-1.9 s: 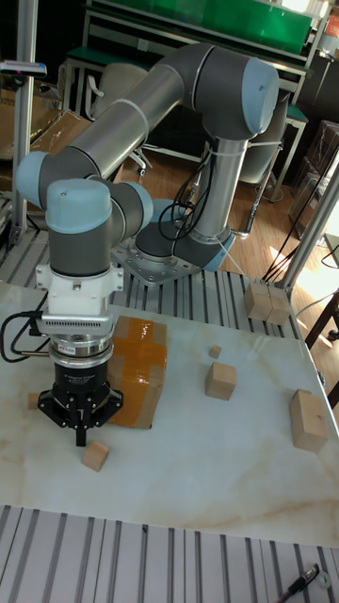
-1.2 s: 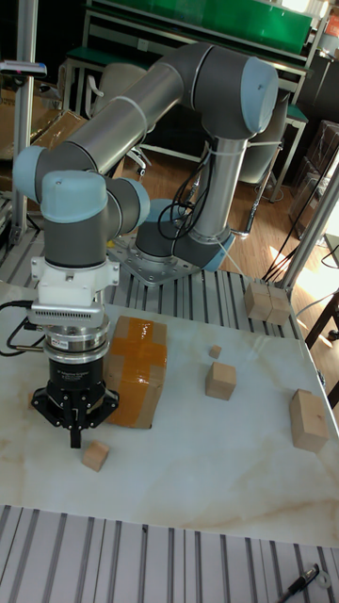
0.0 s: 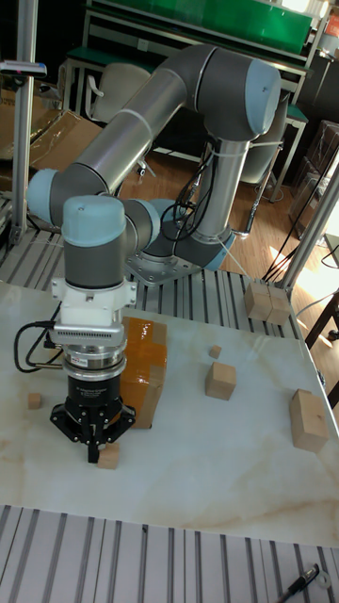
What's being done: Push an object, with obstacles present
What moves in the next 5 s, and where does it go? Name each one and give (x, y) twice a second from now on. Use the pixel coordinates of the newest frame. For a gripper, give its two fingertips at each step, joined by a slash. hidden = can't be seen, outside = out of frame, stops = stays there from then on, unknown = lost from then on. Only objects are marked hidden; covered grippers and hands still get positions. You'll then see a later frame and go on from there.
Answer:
small wooden cube: (109, 456) (115, 456) (121, 456) (136, 457) (151, 459) (165, 461) (177, 463) (188, 463) (198, 463) (211, 463) (224, 463)
black two-finger gripper: (91, 461)/(95, 461) (96, 459)/(101, 459) (101, 458)/(106, 458) (119, 459)/(124, 459) (135, 460)/(140, 461) (148, 463)/(153, 463) (161, 464)/(165, 465) (172, 463)/(177, 463) (184, 461)/(188, 462) (197, 462)/(201, 462) (210, 462)/(215, 463)

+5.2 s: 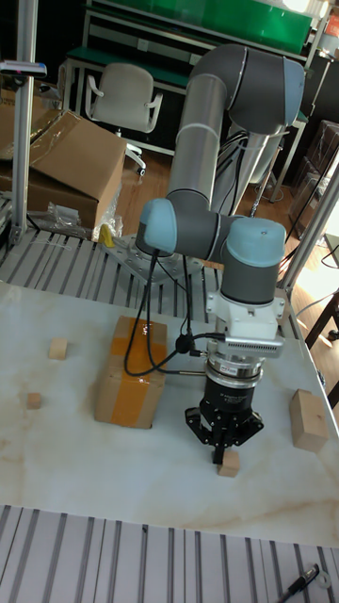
black two-finger gripper: (215, 463)/(220, 463) (217, 467)/(221, 468) (218, 472)/(223, 472) (223, 477)/(227, 477) (228, 482)/(232, 482) (233, 486)/(237, 487) (234, 487)/(239, 488) (236, 488)/(241, 489) (237, 488)/(242, 488) (233, 482)/(238, 483) (229, 474)/(234, 475)

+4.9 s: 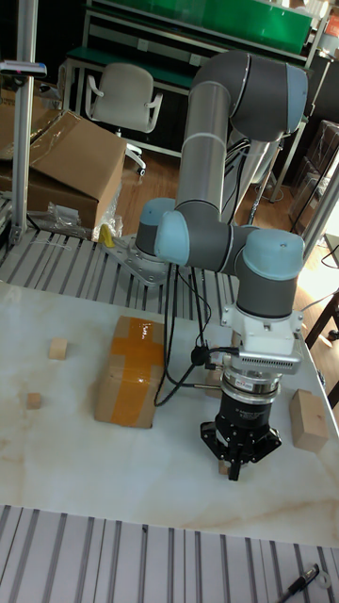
small wooden cube: (230, 462) (225, 440) (225, 440) (225, 440) (225, 440) (224, 438) (223, 432) (222, 428) stops
cardboard box with orange tape: (132, 372) (136, 362) stops
black two-finger gripper: (231, 478)/(235, 479) (224, 456)/(228, 457) (226, 460)/(230, 460) (228, 463)/(233, 463) (230, 466)/(235, 467) (229, 456)/(234, 456) (226, 448)/(231, 449) (223, 440)/(228, 440) (222, 424)/(227, 425) (222, 409)/(226, 410) (221, 396)/(226, 397)

